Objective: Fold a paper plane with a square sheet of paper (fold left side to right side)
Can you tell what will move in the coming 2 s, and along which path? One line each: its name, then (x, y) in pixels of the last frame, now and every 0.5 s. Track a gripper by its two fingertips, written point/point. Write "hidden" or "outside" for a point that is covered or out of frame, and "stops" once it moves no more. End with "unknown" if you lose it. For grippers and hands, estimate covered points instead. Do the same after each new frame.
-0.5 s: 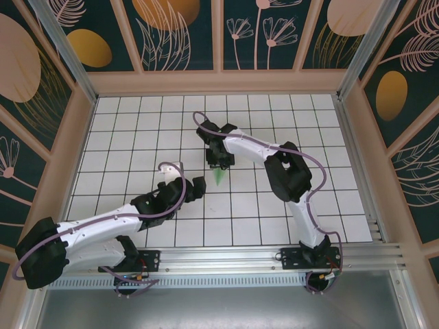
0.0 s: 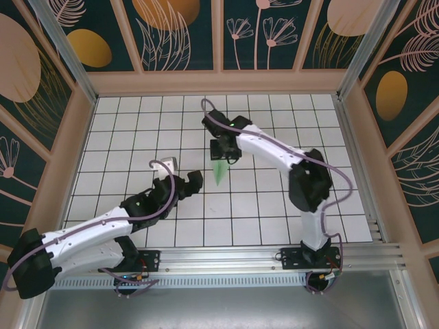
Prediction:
robot's left gripper: (173, 176)/(196, 172) (130, 160)/(155, 150) (97, 164)/(124, 152) (102, 165)/(127, 155) (114, 159)/(139, 153)
robot's right gripper: (217, 156)/(229, 155) (277, 141)/(296, 145) (314, 161)/(337, 172) (303, 151)/(326, 156) (296, 149)/(319, 152)

